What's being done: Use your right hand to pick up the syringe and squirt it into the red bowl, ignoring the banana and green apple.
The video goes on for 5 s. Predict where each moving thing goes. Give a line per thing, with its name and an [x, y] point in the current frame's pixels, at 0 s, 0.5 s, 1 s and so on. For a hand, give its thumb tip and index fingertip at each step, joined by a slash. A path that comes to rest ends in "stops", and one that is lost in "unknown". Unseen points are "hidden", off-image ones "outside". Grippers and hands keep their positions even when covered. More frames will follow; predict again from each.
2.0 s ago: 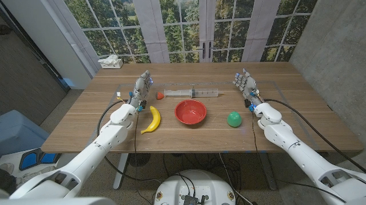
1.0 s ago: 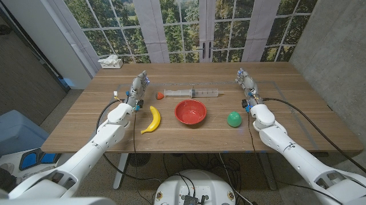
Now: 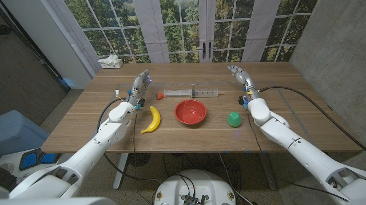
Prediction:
right robot hand: [233, 74]/[229, 67] [221, 68]/[226, 65] [217, 71]/[221, 67] [214, 75]/[216, 69] [209, 77]/[211, 70] [205, 79]/[206, 72] [201, 81]/[203, 75] [199, 85]/[200, 78] [198, 88]/[199, 81] [197, 91]/[198, 83] [196, 92]/[197, 85]

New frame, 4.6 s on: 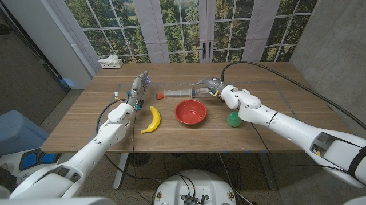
large clear plastic syringe: [193, 93] [193, 93] [193, 93] [193, 93] [193, 93] [193, 90] [192, 87] [192, 84] [190, 80] [189, 77] [187, 76]
left robot hand: [149, 81]/[146, 71] [149, 81]/[146, 71] [148, 82]/[145, 72] [148, 82]/[144, 72] [148, 82]/[144, 72] [148, 82]/[144, 72] [147, 81]/[144, 71] [147, 79]/[144, 70] [146, 77]/[143, 68] [145, 75]/[142, 64] [142, 71]/[140, 61]
right robot hand: [197, 91]/[198, 83] [196, 93]/[196, 85] [196, 94]/[195, 87] [196, 96]/[195, 89] [197, 97]/[195, 89] [197, 96]/[195, 88] [197, 93]/[195, 84] [196, 90]/[195, 81] [195, 88]/[195, 78] [194, 86]/[195, 76] [192, 85]/[194, 75]

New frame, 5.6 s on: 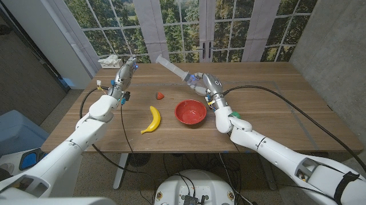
large clear plastic syringe: [185, 76] [182, 76] [180, 75] [175, 74] [171, 73] [168, 74] [167, 75] [165, 75] [164, 74] stops
left robot hand: [137, 66]/[135, 56] [133, 59]/[132, 48] [130, 52]/[129, 41] [128, 46]/[126, 34] [126, 40]/[124, 27] [127, 34]/[125, 20] [131, 31]/[130, 17] [135, 30]/[136, 17] [138, 33]/[141, 21] [141, 37]/[145, 26] [144, 39]/[149, 29]
right robot hand: [189, 85]/[192, 76] [186, 86]/[190, 76] [183, 85]/[187, 76] [179, 85]/[183, 75] [175, 85]/[179, 75] [172, 86]/[176, 76] [170, 86]/[175, 77] [168, 87]/[174, 77] [167, 86]/[172, 77] [165, 85]/[171, 76] [164, 85]/[170, 75]

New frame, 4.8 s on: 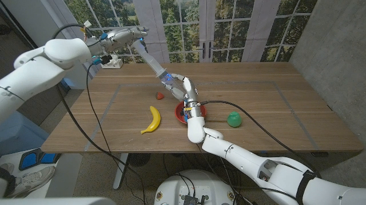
large clear plastic syringe: [161, 72] [162, 73] [162, 73] [163, 73] [164, 73] [164, 75] [165, 76] [165, 76] [166, 76] [167, 77] [168, 78]
left robot hand: [143, 39]/[148, 29] [146, 39]/[150, 29] [149, 40]/[153, 29] [153, 40]/[157, 29] [160, 43]/[164, 32] [164, 46]/[170, 35] [165, 48]/[172, 38] [166, 50]/[173, 40] [168, 52]/[175, 42] [170, 54]/[177, 44] [172, 56]/[179, 47]
right robot hand: [164, 85]/[170, 76] [164, 84]/[170, 75] [163, 83]/[169, 75] [163, 82]/[169, 73] [162, 83]/[169, 75] [162, 83]/[169, 75] [161, 81]/[169, 74] [161, 80]/[169, 73] [161, 79]/[169, 71] stops

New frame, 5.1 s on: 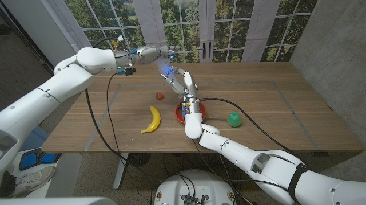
large clear plastic syringe: [169, 79] [170, 80] [170, 80] [170, 80] [173, 79] [177, 78] [182, 76] [185, 74] [188, 73] [192, 73] [198, 75]
left robot hand: [173, 56]/[180, 47] [174, 59]/[181, 50] [174, 60]/[181, 51] [171, 54]/[177, 44] [163, 44]/[168, 33] [155, 36]/[158, 23] [150, 37]/[149, 23] [146, 41]/[144, 26] [143, 42]/[139, 27] [140, 45]/[135, 30] [138, 48]/[133, 34]
right robot hand: [163, 76]/[170, 68] [163, 76]/[170, 68] [163, 76]/[170, 68] [163, 76]/[171, 68] [166, 75]/[174, 68] [169, 74]/[177, 67] [173, 73]/[180, 65] [177, 72]/[184, 63] [181, 71]/[186, 62] [186, 72]/[190, 63] [191, 73]/[196, 65]

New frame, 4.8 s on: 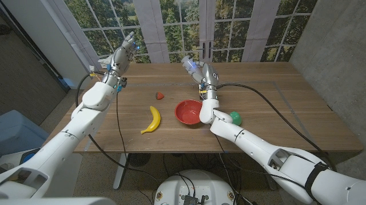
large clear plastic syringe: [195, 73] [202, 77] [207, 81] [210, 83] [211, 85] [213, 87] [213, 88] [214, 89] [215, 88] [213, 91] [210, 92]
left robot hand: [138, 47]/[133, 32] [137, 50]/[132, 35] [137, 54]/[133, 39] [138, 57]/[133, 42] [140, 58]/[134, 44] [140, 59]/[135, 43] [141, 59]/[136, 43] [141, 58]/[137, 43] [142, 58]/[137, 43] stops
right robot hand: [189, 72]/[194, 63] [194, 75]/[200, 67] [199, 78]/[204, 71] [202, 81]/[207, 73] [204, 83]/[208, 76] [205, 85]/[209, 78] [205, 87]/[209, 80] [205, 88]/[209, 81] [206, 87]/[210, 79] [201, 85]/[214, 75] [197, 84]/[214, 73]

